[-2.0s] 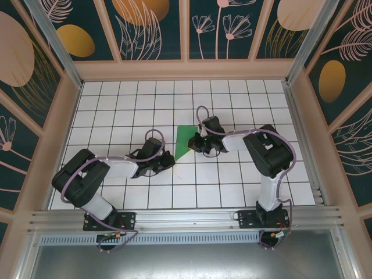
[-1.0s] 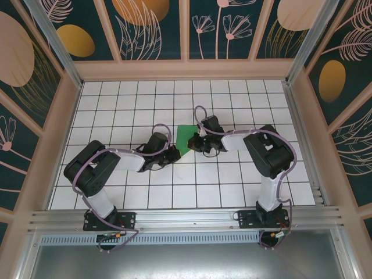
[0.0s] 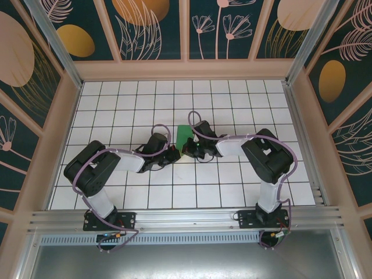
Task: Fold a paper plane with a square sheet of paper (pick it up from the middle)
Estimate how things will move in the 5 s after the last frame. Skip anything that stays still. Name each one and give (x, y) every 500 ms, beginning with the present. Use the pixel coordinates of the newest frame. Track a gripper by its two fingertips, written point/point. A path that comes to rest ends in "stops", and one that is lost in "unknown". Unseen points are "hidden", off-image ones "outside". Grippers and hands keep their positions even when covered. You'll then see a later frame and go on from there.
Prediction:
green folded paper: (186, 140) (186, 140) (185, 140) (185, 141) (184, 141) (184, 141) (184, 141) (184, 141) (184, 140) (191, 132) (194, 129)
robot's left gripper: (179, 156)/(180, 156) (179, 156)/(179, 156) (179, 156)/(179, 156) (176, 140)/(185, 137) (180, 143)/(183, 142) (177, 144)/(179, 143) (177, 144)/(179, 143) (177, 144)/(179, 143) (176, 144)/(179, 143) (169, 134)/(180, 131) (167, 133)/(183, 134)
robot's right gripper: (183, 152)/(183, 152) (186, 150)/(186, 150) (203, 137)/(203, 137) (201, 137)/(209, 142) (196, 137)/(204, 142) (194, 140)/(201, 145) (190, 141)/(196, 146) (188, 140)/(193, 144) (189, 142)/(190, 143) (195, 131)/(195, 132) (199, 133)/(199, 133)

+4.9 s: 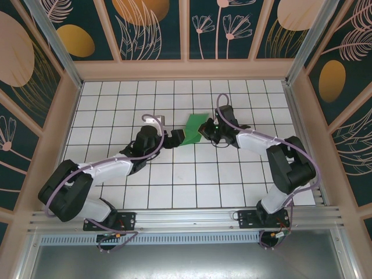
green folded paper: (194, 129) (193, 130) (191, 129) (194, 128) (195, 128) (195, 140) (195, 139) (195, 137) (195, 137) (196, 140) (197, 142)
robot's left gripper: (166, 132)/(182, 131) (168, 132)/(183, 138) (169, 129)/(184, 136) (168, 128)/(183, 135) (164, 127)/(180, 133) (167, 130)/(182, 137) (178, 137)/(190, 144) (185, 139)/(192, 145) (188, 140)/(190, 142) (190, 141)/(192, 143) (192, 146)/(194, 146)
robot's right gripper: (199, 131)/(199, 131) (195, 127)/(195, 128) (196, 126)/(197, 126) (198, 120)/(198, 120) (195, 118)/(195, 118) (196, 129)/(196, 130) (196, 134)/(197, 134) (195, 135)/(196, 136) (194, 134)/(198, 138) (202, 125)/(211, 133) (198, 134)/(204, 139)

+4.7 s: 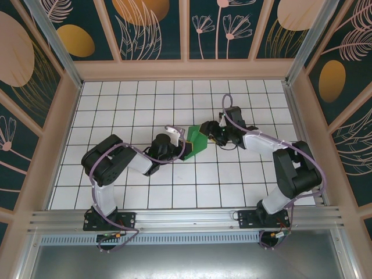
green folded paper: (196, 141) (198, 143) (199, 145) (199, 145) (200, 145) (200, 145) (200, 145) (200, 145) (201, 145) stops
robot's left gripper: (191, 144)/(193, 145) (193, 148)/(194, 148) (195, 149)/(196, 149) (196, 150)/(197, 150) (196, 149)/(199, 149) (190, 147)/(196, 147) (195, 147)/(199, 147) (198, 148)/(199, 147) (198, 149)/(199, 149) (200, 149)/(200, 149) (200, 151)/(201, 151)
robot's right gripper: (200, 131)/(209, 137) (198, 137)/(204, 141) (198, 142)/(204, 145) (198, 142)/(204, 145) (198, 141)/(205, 144) (198, 140)/(205, 144) (198, 140)/(205, 144) (198, 140)/(205, 143) (202, 139)/(209, 142) (201, 142)/(207, 145) (201, 143)/(207, 145)

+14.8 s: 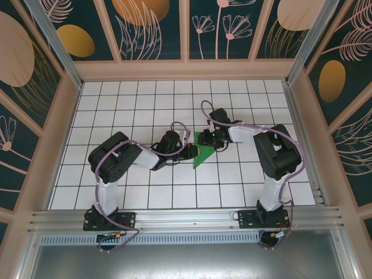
robot's right gripper: (200, 144)/(208, 146) (201, 144)/(208, 146) (201, 145)/(208, 146) (201, 145)/(207, 146) (204, 141)/(210, 143) (204, 145)/(205, 145) (201, 149)/(202, 149) (203, 147)/(203, 147) (201, 144)/(201, 144) (202, 146)/(202, 147) (202, 151)/(202, 151)

